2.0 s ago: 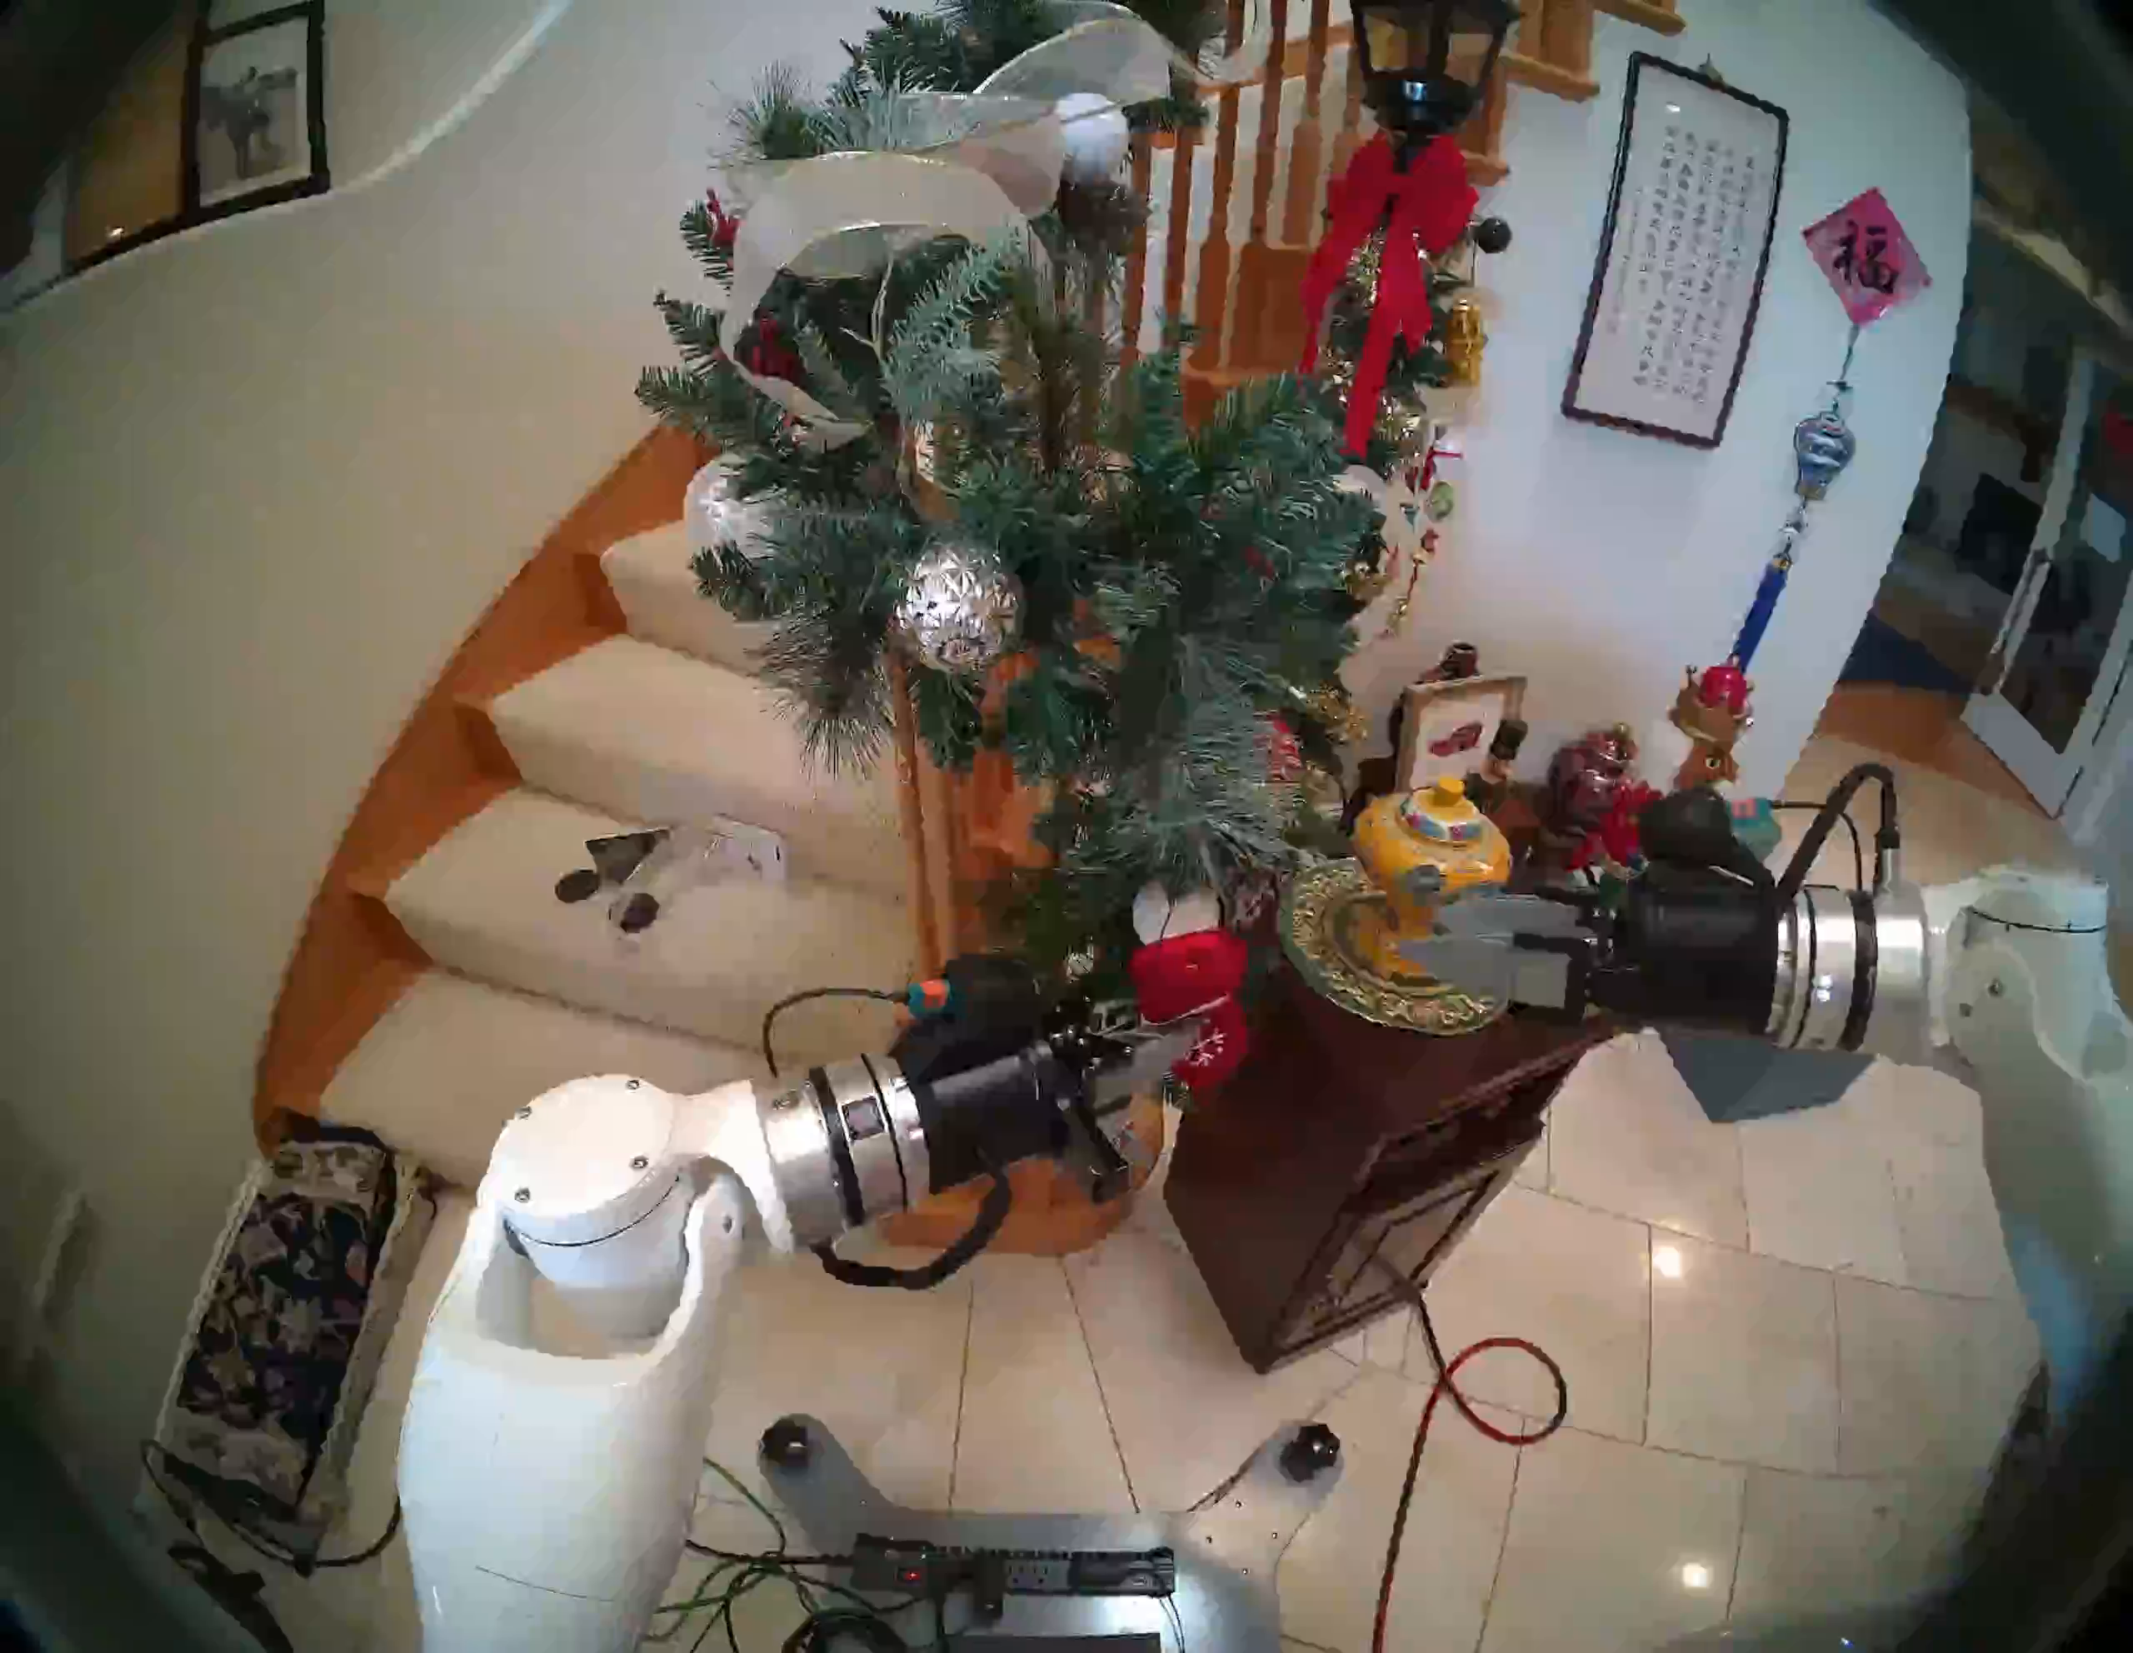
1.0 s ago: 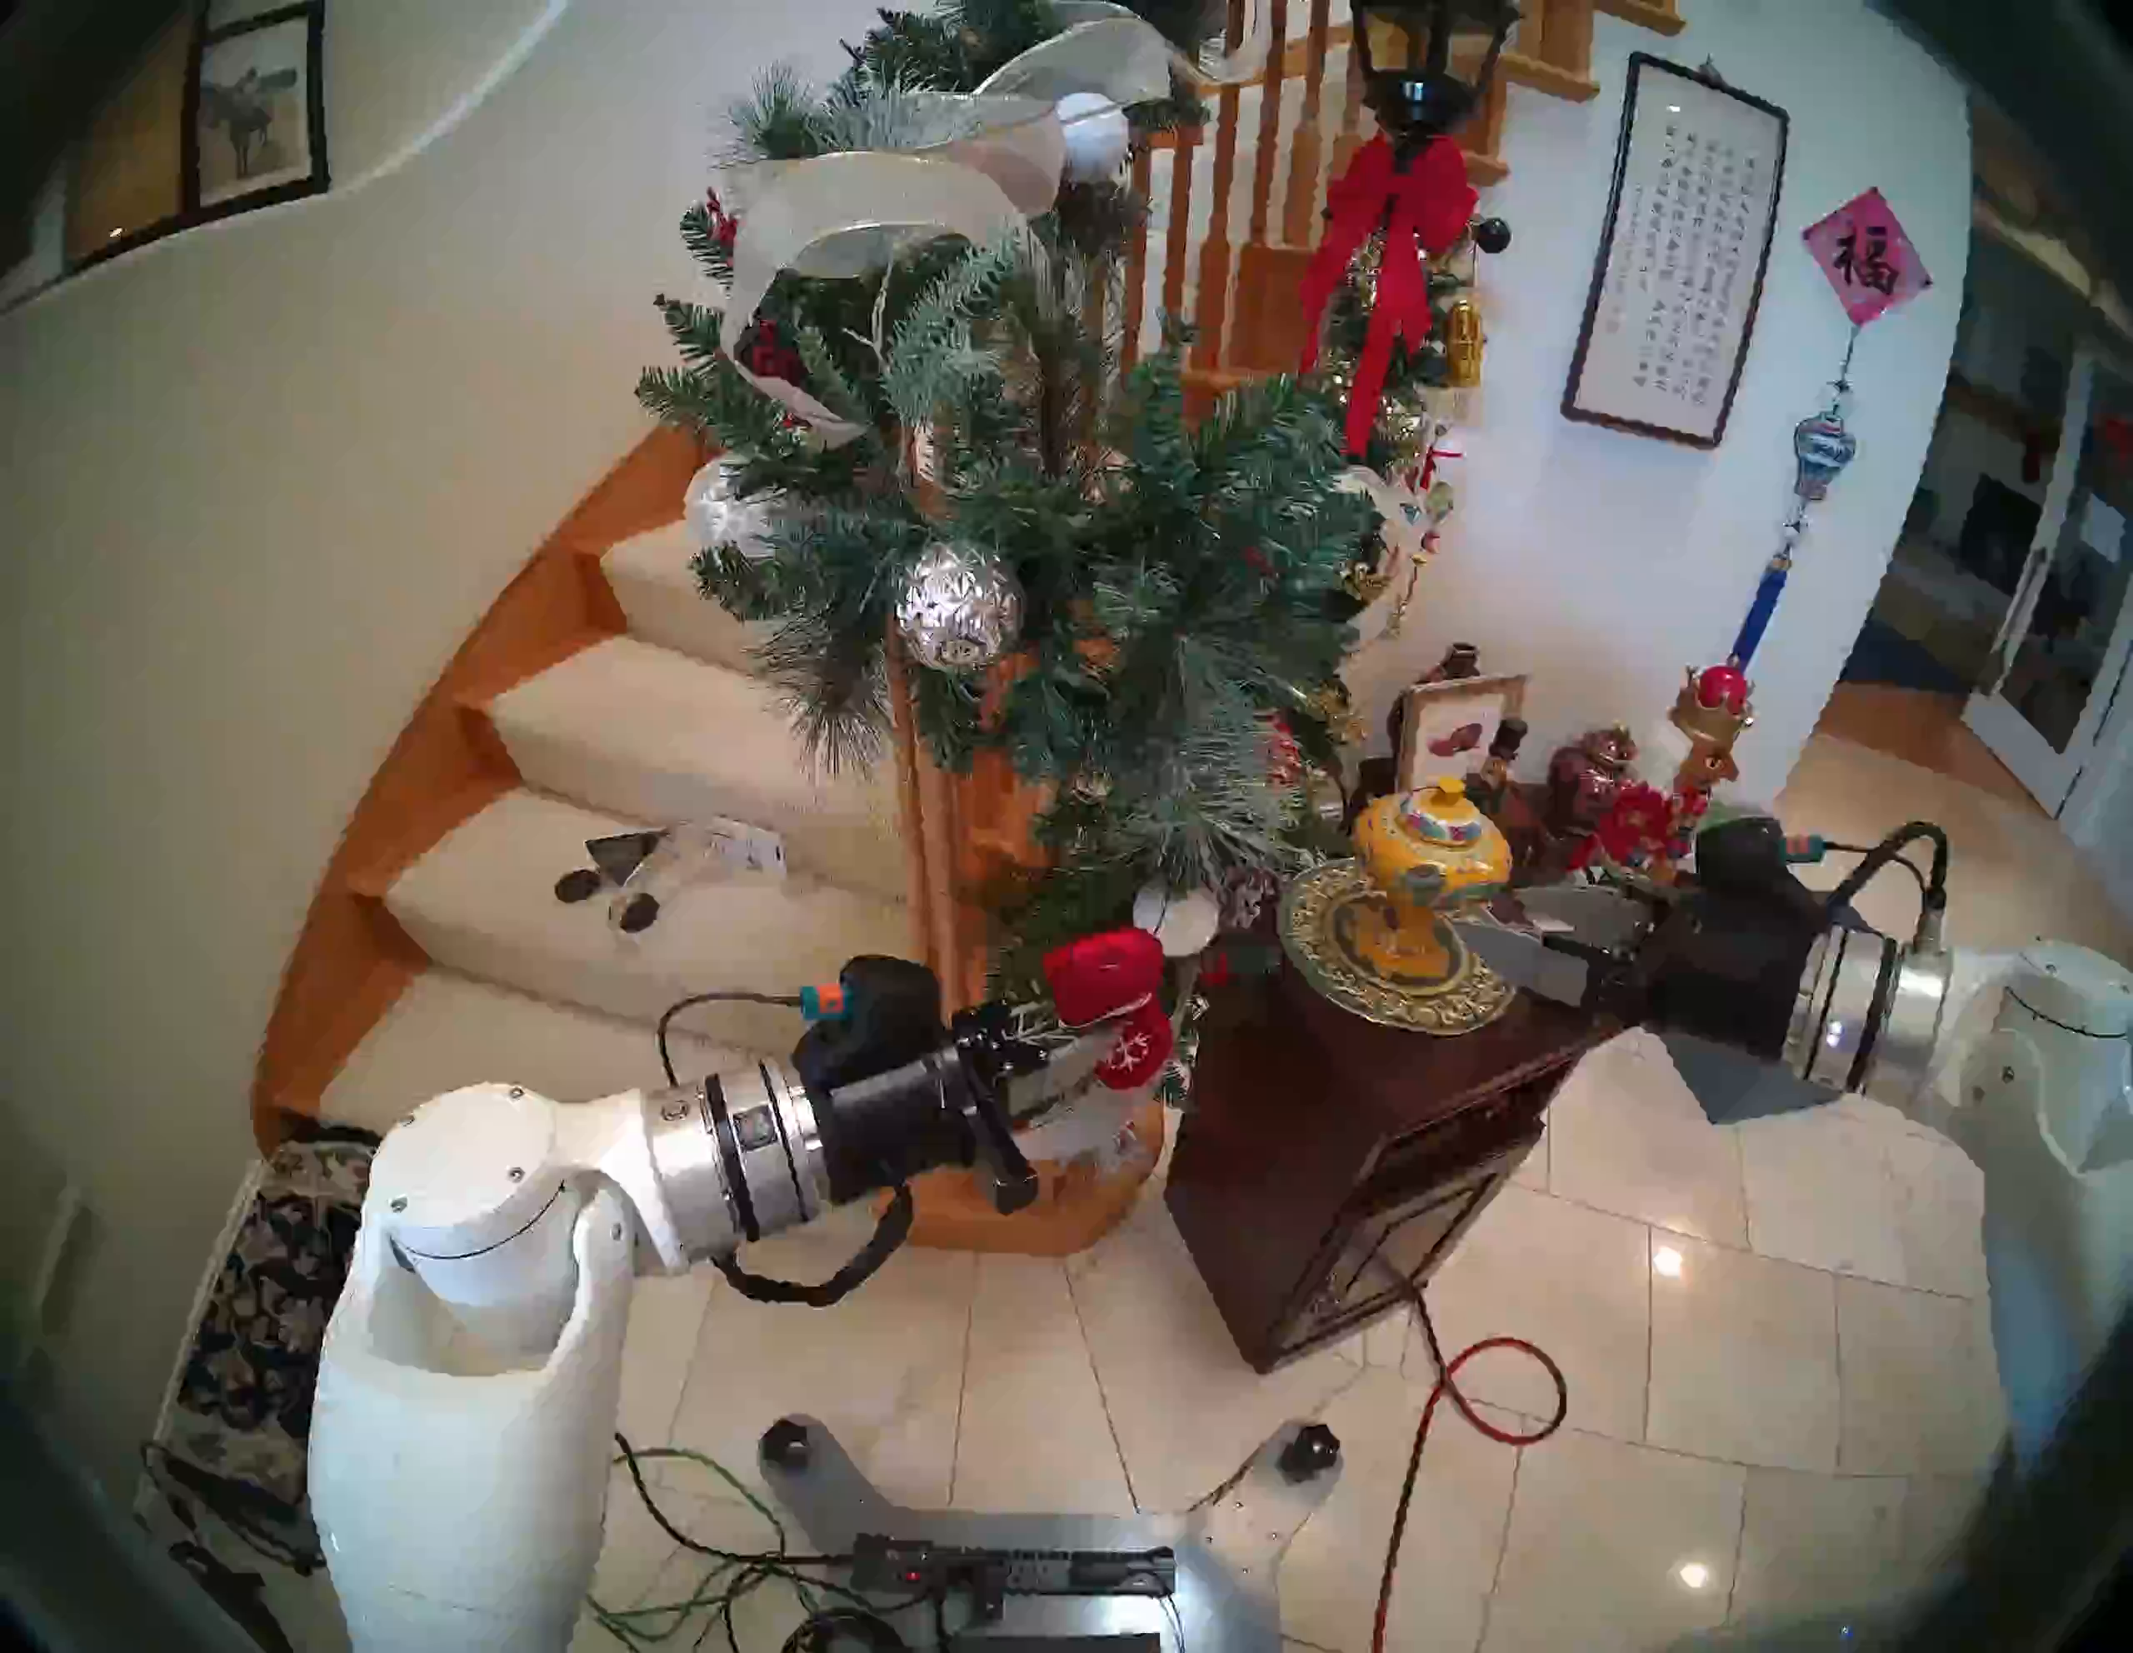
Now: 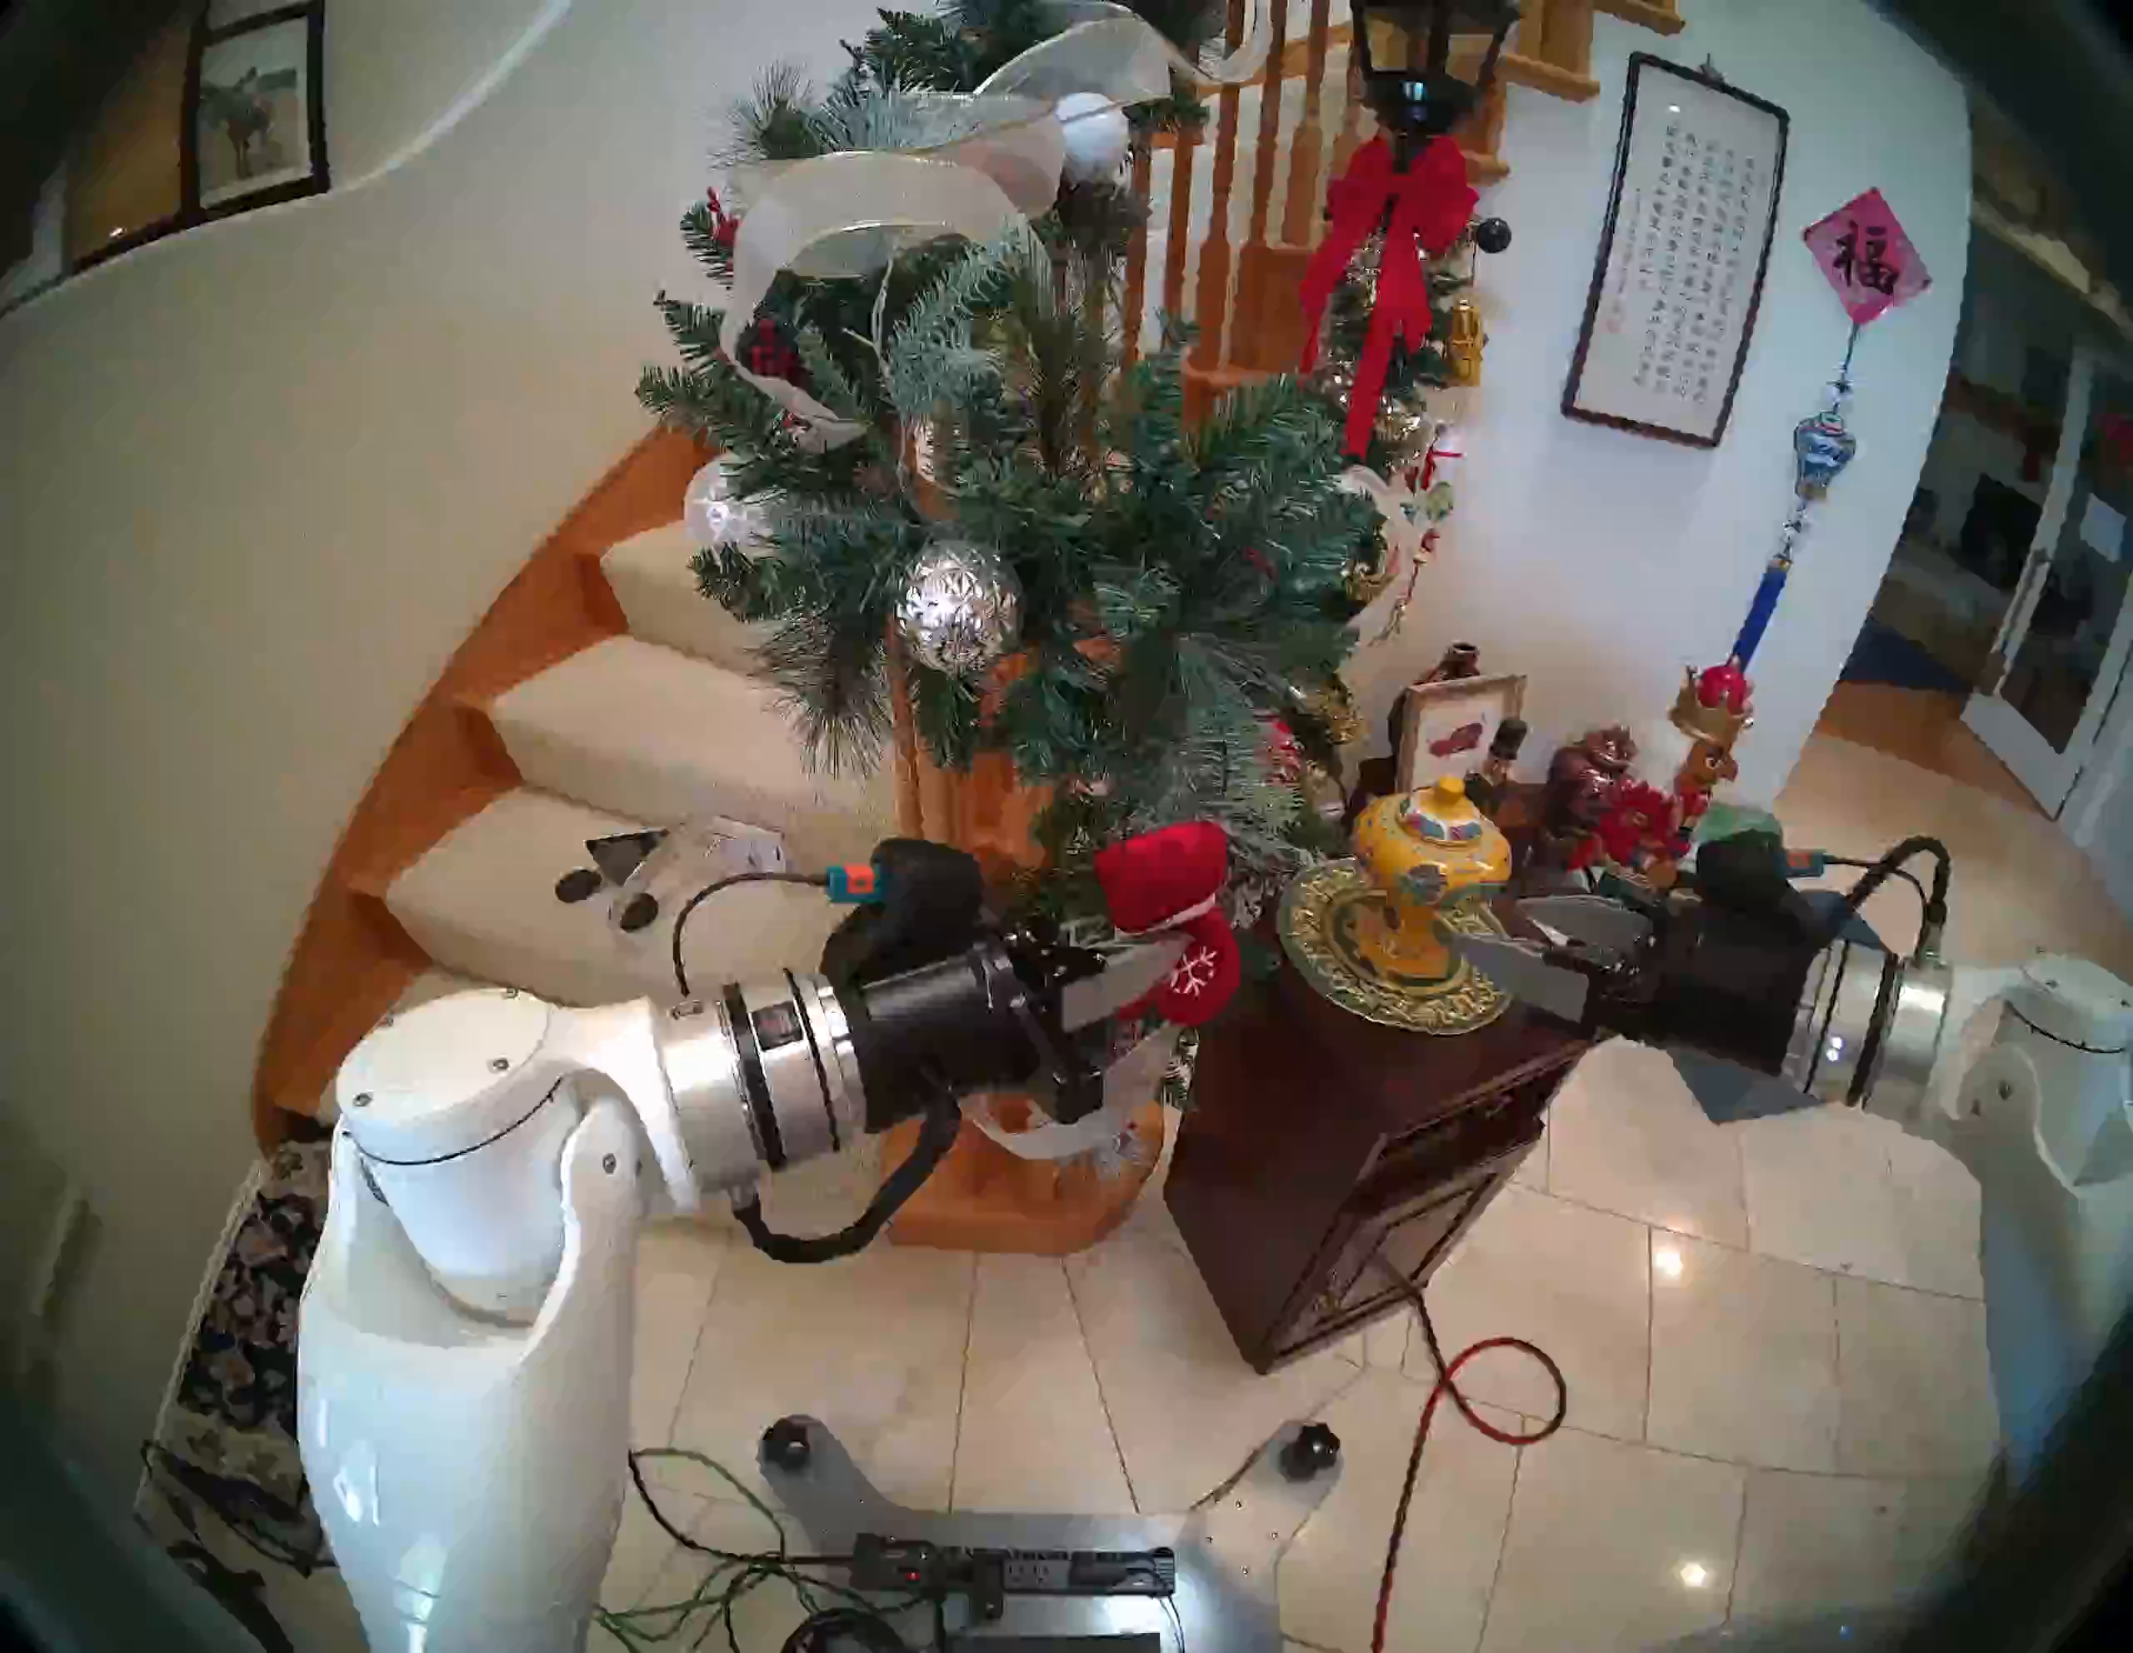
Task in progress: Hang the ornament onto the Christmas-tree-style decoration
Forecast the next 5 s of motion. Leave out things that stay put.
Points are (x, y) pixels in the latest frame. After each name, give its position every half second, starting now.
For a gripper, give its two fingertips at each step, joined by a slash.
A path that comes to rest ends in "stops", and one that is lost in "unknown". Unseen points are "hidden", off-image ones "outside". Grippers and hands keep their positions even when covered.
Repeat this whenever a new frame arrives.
red stocking ornament: (1173, 923) (1128, 852) (1097, 803) (1123, 793) (1146, 766) (1160, 761) (1147, 764) (1151, 766) (1163, 780) (1163, 790) (1167, 820)
robot's left gripper: (1109, 952)/(1113, 955) (1067, 883)/(1070, 886) (1045, 831)/(1049, 833) (1070, 817)/(1073, 819) (1095, 792)/(1099, 793) (1108, 795)/(1111, 796) (1095, 786)/(1098, 786) (1095, 788)/(1098, 787) (1110, 801)/(1113, 800) (1110, 811)/(1113, 809) (1113, 836)/(1116, 835)

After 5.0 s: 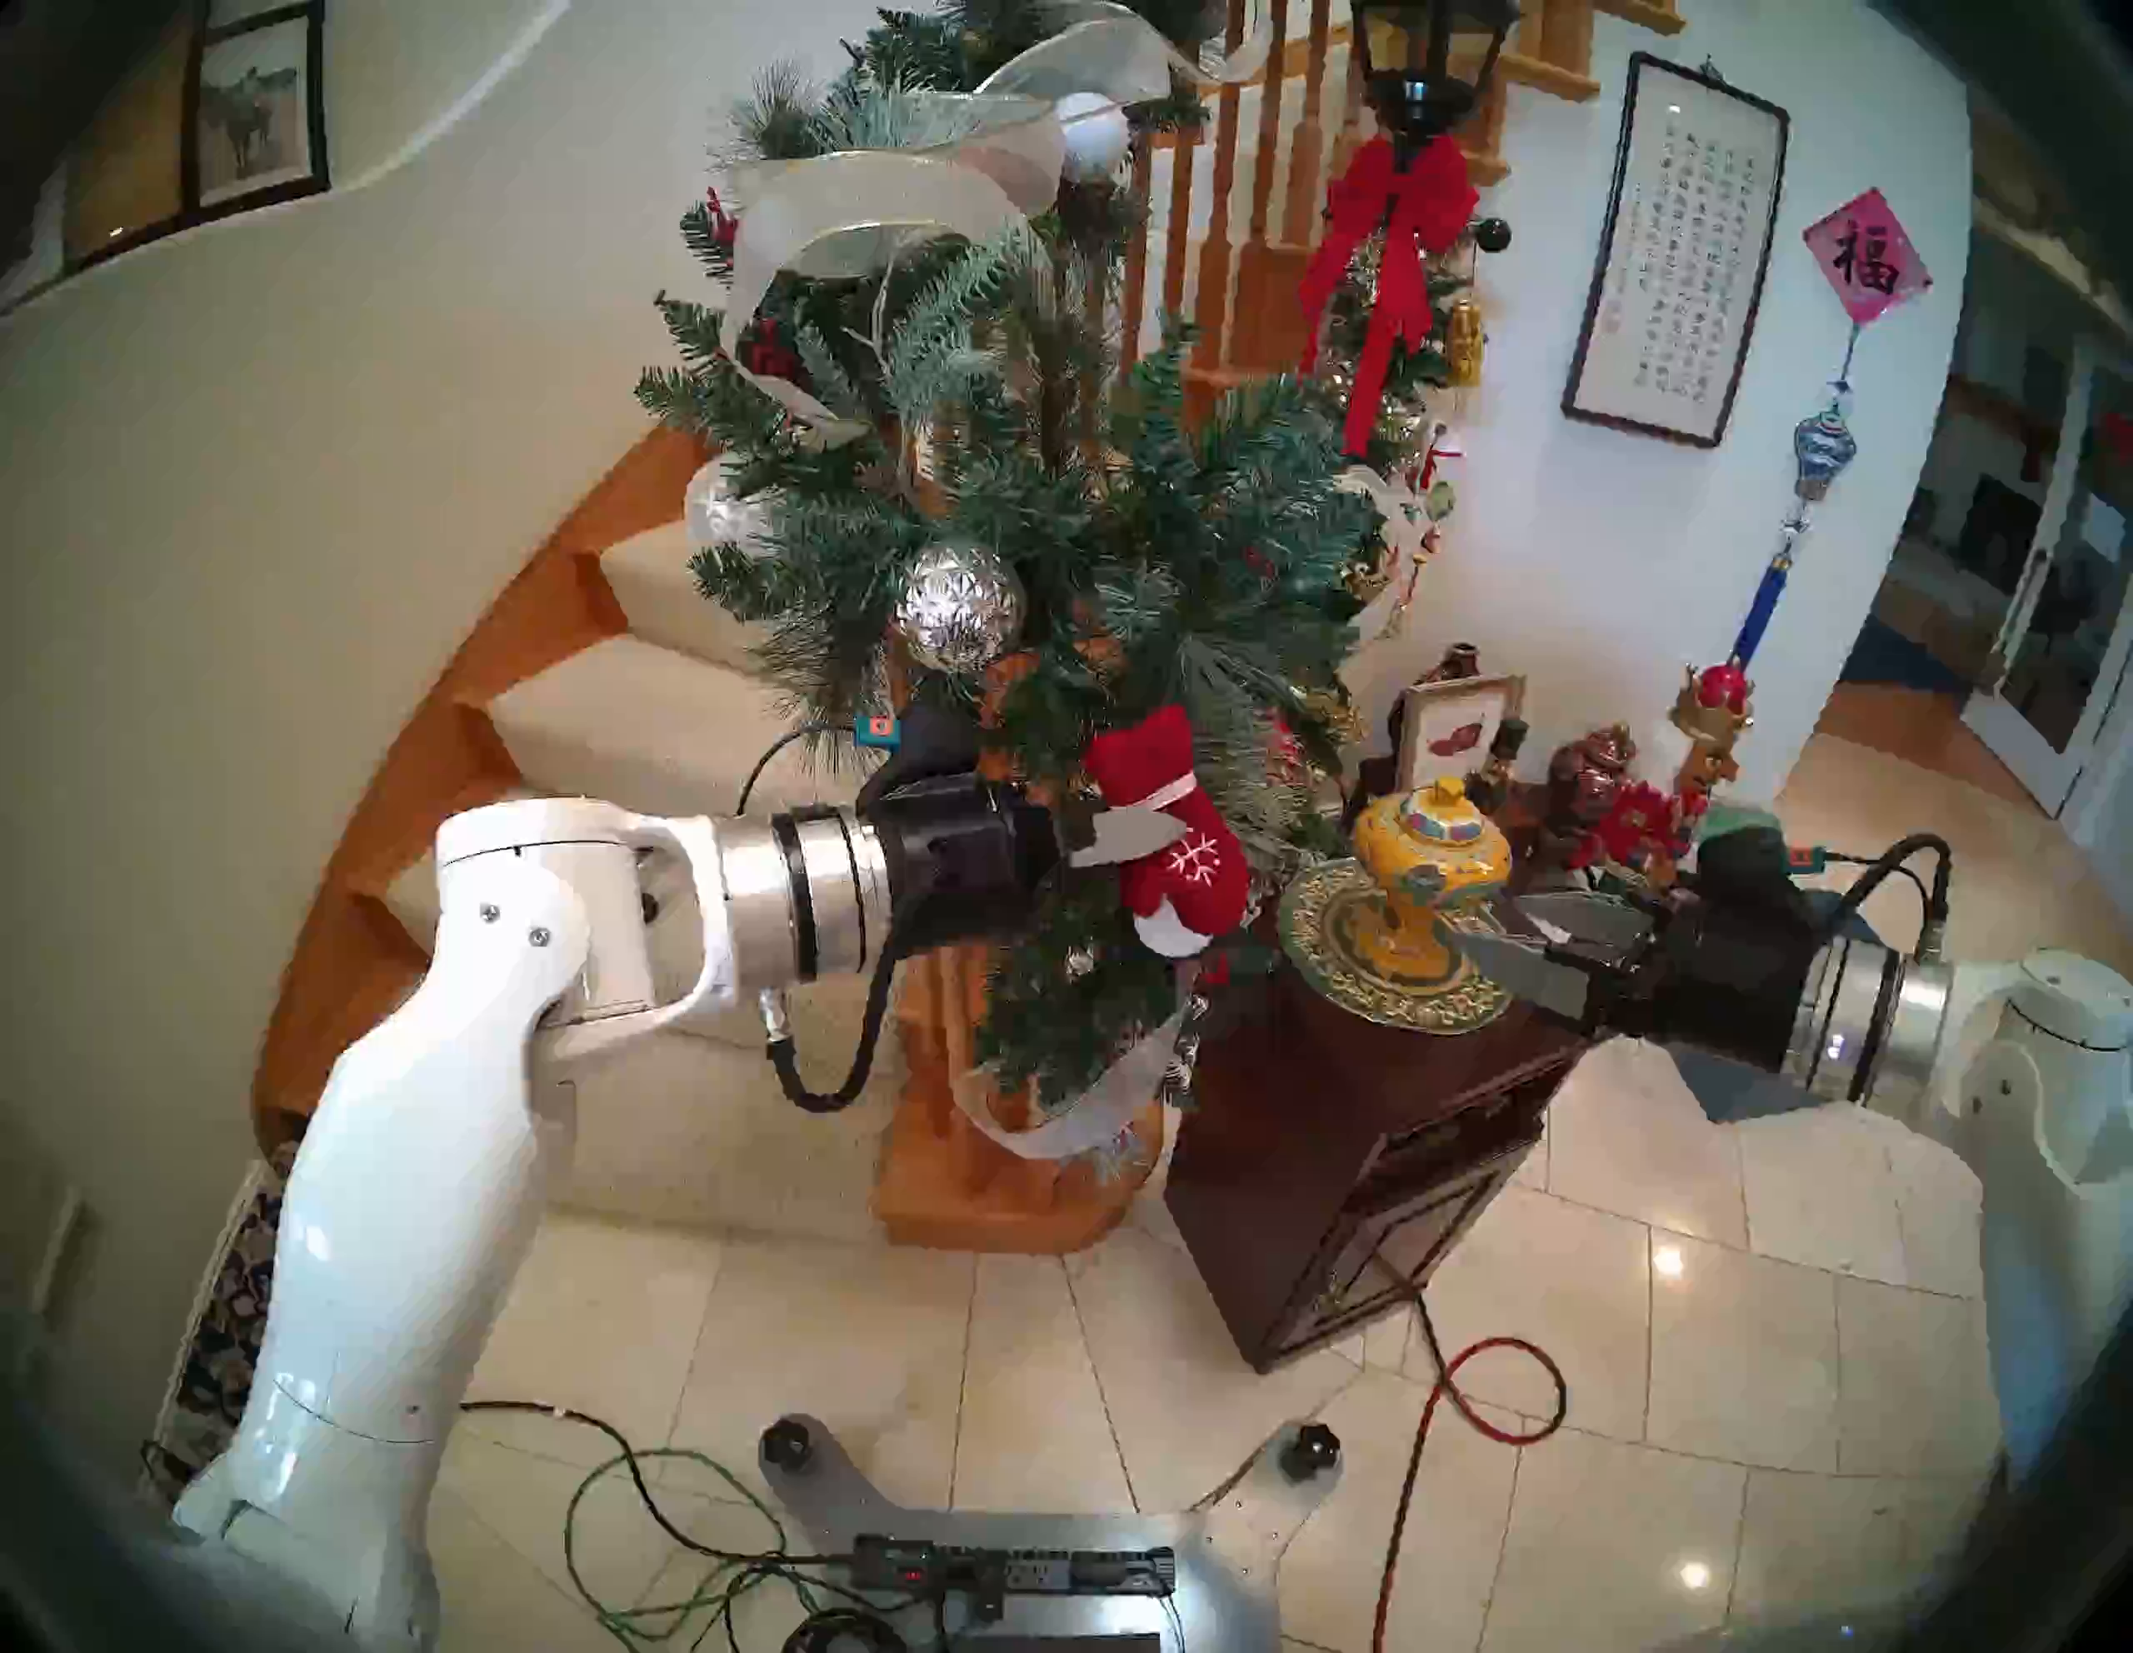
red stocking ornament: (1167, 820) (1152, 825) (1136, 830) (1126, 833) stops
robot's left gripper: (1113, 836)/(1116, 835) (1105, 858)/(1130, 849) (1071, 866)/(1144, 843) (1051, 864)/(1133, 848) (1026, 865)/(1116, 860) (1001, 875)/(1101, 887) (948, 892)/(1053, 914) (942, 865)/(1046, 899) (932, 868)/(1034, 913) (910, 879)/(1011, 932) (886, 937)/(992, 991)

